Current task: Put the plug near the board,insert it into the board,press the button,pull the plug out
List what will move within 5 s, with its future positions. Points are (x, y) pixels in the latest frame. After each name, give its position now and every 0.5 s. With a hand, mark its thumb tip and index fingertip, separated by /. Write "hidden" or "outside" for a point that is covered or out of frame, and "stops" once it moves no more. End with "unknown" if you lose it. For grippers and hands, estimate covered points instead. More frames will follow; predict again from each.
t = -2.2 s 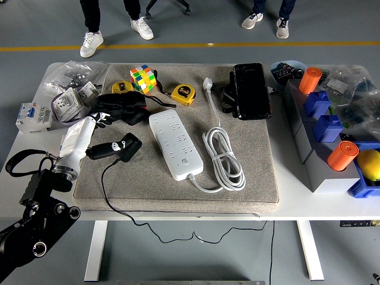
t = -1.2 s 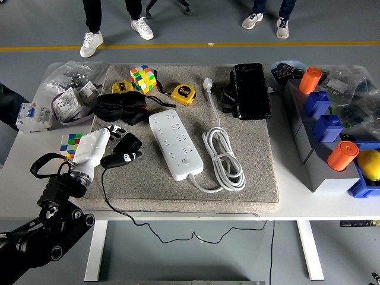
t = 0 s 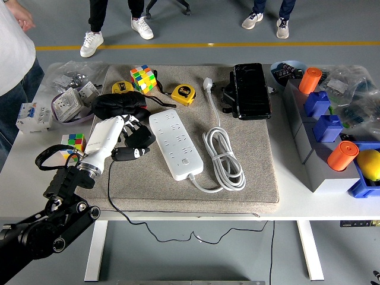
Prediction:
black power adapter plug: (140, 140) (153, 138) (156, 140) (156, 142) (155, 142) stops
left robot hand: (149, 150)/(140, 125) (161, 148)/(155, 123) (164, 150)/(159, 125) (163, 152)/(159, 127) (162, 153)/(158, 128) (160, 154)/(157, 129) (160, 154)/(157, 129) (165, 150)/(159, 124) (169, 146)/(160, 118) (162, 151)/(151, 123) (161, 160)/(150, 132)
right robot hand: (376, 277)/(373, 271) (371, 282)/(373, 271) stops
human hand on the left: outside (22, 136)/(26, 148) (103, 100)/(111, 108) (155, 91)/(166, 99) (159, 98)/(170, 107) (159, 98)/(170, 111) (155, 96)/(172, 110) stops
human hand on the right: (21, 25)/(34, 27) (63, 43)/(75, 44) (105, 59)/(123, 58) (109, 68)/(133, 62) (106, 71)/(133, 62) stops

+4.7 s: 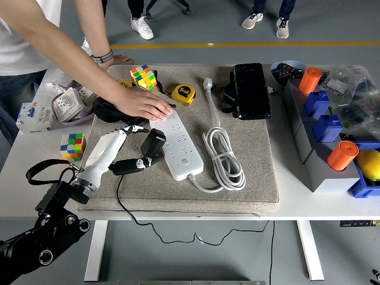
left robot hand: (160, 159)/(149, 131) (161, 160)/(151, 134) (166, 159)/(154, 133) (176, 158)/(165, 129) (185, 156)/(175, 130) (184, 154)/(174, 129) (190, 145)/(181, 120) (195, 141)/(187, 116) (195, 162)/(193, 137) (187, 178)/(195, 149) (185, 183)/(192, 155)

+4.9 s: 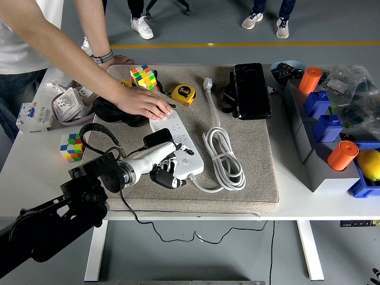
left robot hand: (186, 182)/(194, 154) (179, 185)/(186, 159) (179, 188)/(186, 160) (179, 188)/(188, 162) (182, 182)/(188, 154) (192, 154)/(191, 134) (184, 133)/(179, 118) (175, 127)/(169, 113) (174, 128)/(168, 114) (180, 131)/(174, 115) (188, 142)/(188, 123)

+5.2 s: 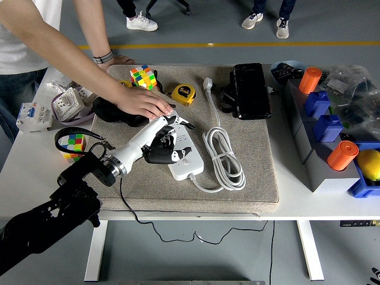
left robot hand: (191, 148)/(194, 128) (189, 173)/(196, 148) (184, 179)/(192, 156) (180, 184)/(189, 162) (179, 185)/(189, 163) (186, 178)/(193, 154) (188, 150)/(188, 130) (187, 148)/(181, 120) (179, 149)/(169, 120) (173, 150)/(161, 124) (172, 149)/(162, 128)

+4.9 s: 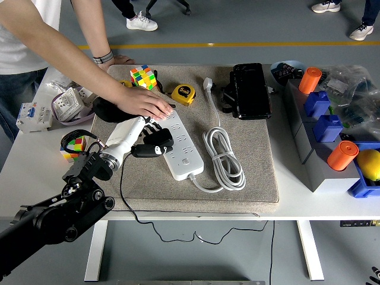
black power adapter plug: (159, 140) (159, 140) (158, 138) (150, 131) (133, 140) (131, 144) stops
left robot hand: (172, 149)/(161, 128) (170, 147)/(162, 128) (168, 145)/(164, 124) (160, 138)/(155, 117) (144, 144)/(137, 125) (141, 149)/(135, 130) (140, 151)/(133, 130) (137, 141)/(121, 115) (122, 127)/(108, 110) (107, 116)/(98, 105) (98, 110)/(91, 98)
human hand on the left: (153, 94)/(173, 110) (153, 94)/(173, 110) (153, 94)/(173, 110) (153, 94)/(173, 110) (153, 94)/(173, 110) (104, 45)/(119, 55) outside outside outside outside outside
human hand on the right: (106, 72)/(134, 62) (106, 72)/(134, 62) (106, 72)/(134, 62) (106, 72)/(134, 62) (106, 72)/(134, 62) (109, 67)/(134, 62) (54, 33)/(56, 26) (26, 30)/(33, 26) outside outside outside

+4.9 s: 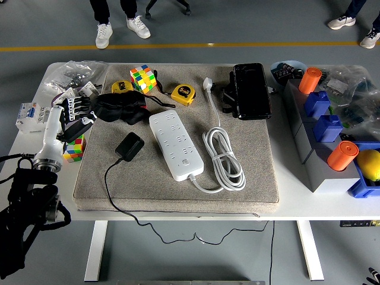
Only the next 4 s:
left robot hand: (98, 111)/(91, 99) (98, 107)/(91, 96) (97, 104)/(89, 93) (96, 101)/(87, 91) stops

